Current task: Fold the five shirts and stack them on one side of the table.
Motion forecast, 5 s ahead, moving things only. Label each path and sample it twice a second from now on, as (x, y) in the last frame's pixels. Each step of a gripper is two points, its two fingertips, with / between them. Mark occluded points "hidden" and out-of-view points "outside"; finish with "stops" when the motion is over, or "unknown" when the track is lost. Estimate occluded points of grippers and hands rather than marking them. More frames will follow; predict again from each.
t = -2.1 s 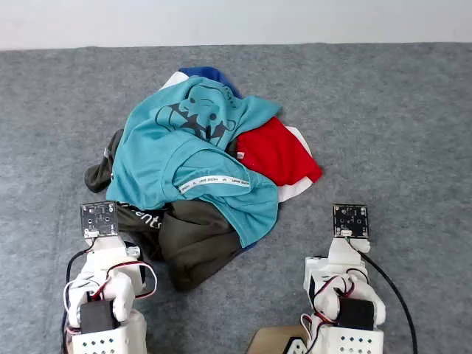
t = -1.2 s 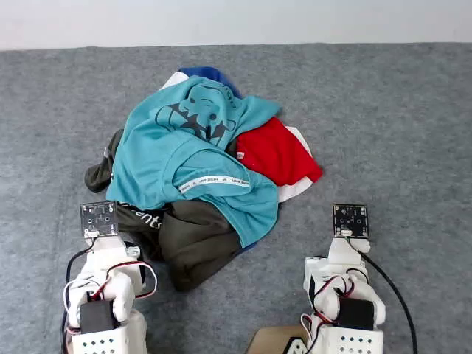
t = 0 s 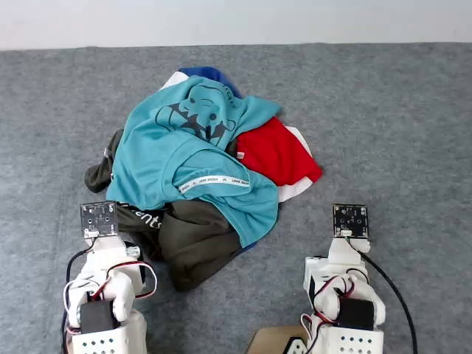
teal shirt: (193, 157) (193, 157) (193, 157) (193, 157) (193, 157) (193, 157) (193, 157) (193, 157) (193, 159) (151, 143) (59, 147)
dark olive shirt: (173, 208) (173, 208) (173, 208) (173, 208) (173, 208) (173, 208) (173, 208) (173, 208) (173, 204) (135, 195) (50, 202)
left gripper: (120, 252)/(128, 252) (123, 252)/(130, 253) (126, 252)/(133, 253) (133, 225)/(143, 227) (142, 191)/(154, 195) (151, 157)/(165, 162) (172, 161)/(191, 172) (188, 175)/(210, 192) (197, 184)/(203, 189) (164, 154)/(170, 159) outside

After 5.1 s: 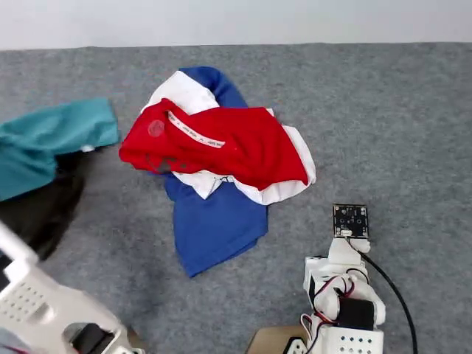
teal shirt: (41, 148) (11, 160) (8, 167) (5, 173) (2, 178) (2, 178) (2, 178) (2, 178) (2, 178) hidden hidden
dark olive shirt: (33, 204) (10, 219) (12, 220) stops
red shirt: (215, 144) (215, 144) (215, 144) (215, 144) (215, 144) (215, 144) (215, 144) (210, 138) (169, 109) (84, 101) (5, 118)
white shirt: (228, 143) (228, 143) (228, 143) (228, 143) (228, 143) (228, 143) (228, 143) (224, 138) (175, 130) (83, 141) (5, 164)
left gripper: outside outside outside outside (78, 116)/(100, 110) (146, 141)/(163, 143) (210, 163)/(221, 172) (204, 146)/(210, 151) (148, 113)/(156, 116) outside outside

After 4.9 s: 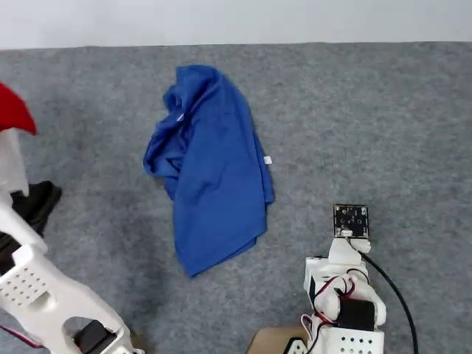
red shirt: (4, 114) (10, 131) (16, 147) (18, 153) stops
white shirt: (3, 162) (15, 172) (26, 181) (31, 185) stops
left gripper: outside outside outside outside outside (0, 240)/(7, 235) (75, 218)/(84, 215) (126, 238)/(135, 240) (165, 250)/(174, 255) (183, 247)/(192, 253) (191, 235)/(198, 241)
right gripper: (325, 260)/(333, 260) (325, 260)/(333, 260) (325, 260)/(333, 260) (325, 260)/(333, 260) (325, 260)/(333, 260) (325, 260)/(333, 260) (328, 257)/(336, 257) (341, 242)/(349, 243) (347, 238)/(354, 239) (348, 237)/(355, 237) (343, 232)/(351, 232)

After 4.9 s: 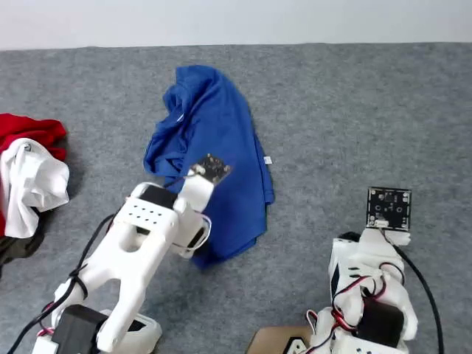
left gripper: (192, 239)/(199, 245) (186, 220)/(193, 224) (60, 195)/(69, 192) (47, 204)/(56, 202) (34, 214)/(42, 211) (27, 220)/(34, 216) stops
right gripper: (348, 234)/(355, 235) (324, 223)/(333, 223) (254, 236)/(262, 230) (224, 247)/(233, 238) (194, 258)/(203, 247) (173, 269)/(184, 255) (175, 276)/(187, 262) (175, 276)/(187, 263) (179, 276)/(187, 266) (182, 276)/(187, 270) (177, 281)/(181, 276)

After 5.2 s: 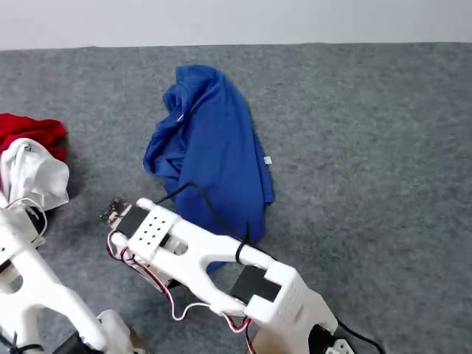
blue shirt: (210, 172) (210, 166) (209, 161) (209, 156) (218, 158) (252, 177) (286, 190) stops
left gripper: (29, 221)/(36, 217) (34, 217)/(41, 214) (39, 214)/(46, 211) (50, 209)/(57, 205) (90, 198)/(98, 197) (151, 206)/(160, 210) (196, 228)/(206, 235) (214, 241)/(224, 249) (232, 254)/(242, 264) (238, 259)/(247, 268) (220, 244)/(229, 252)
right gripper: (174, 284)/(178, 279) (181, 258)/(186, 253) (188, 233)/(193, 227) (211, 215)/(216, 209) (294, 226)/(299, 220) (367, 233)/(372, 228) (411, 235)/(417, 231) (410, 235)/(416, 232) (409, 236)/(415, 233) (408, 238)/(414, 234) (405, 238)/(411, 234)

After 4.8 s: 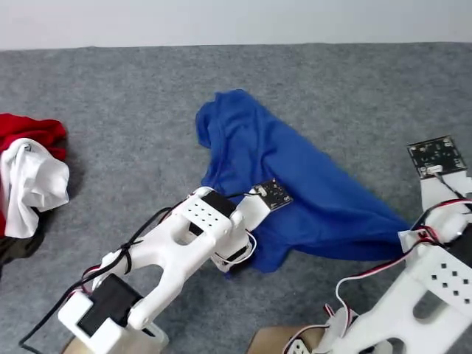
blue shirt: (286, 191) (282, 191) (282, 192) (282, 191) (288, 189) (305, 185) (267, 192) (223, 206) (223, 196) (252, 196) (265, 172)
left gripper: (231, 255)/(238, 263) (204, 226)/(215, 235) (215, 242)/(230, 257) (213, 252)/(223, 261) (201, 223)/(207, 228) (166, 150)/(173, 155) (80, 118)/(86, 123) outside (24, 107)/(29, 113) (119, 95)/(125, 98) (146, 65)/(153, 68)
right gripper: (406, 239)/(412, 235) (404, 236)/(410, 232) (404, 236)/(410, 232) (404, 236)/(410, 232) (409, 225)/(416, 222) (423, 199)/(429, 196) outside outside (412, 139)/(418, 136) (379, 137)/(386, 135) (385, 92)/(392, 90)

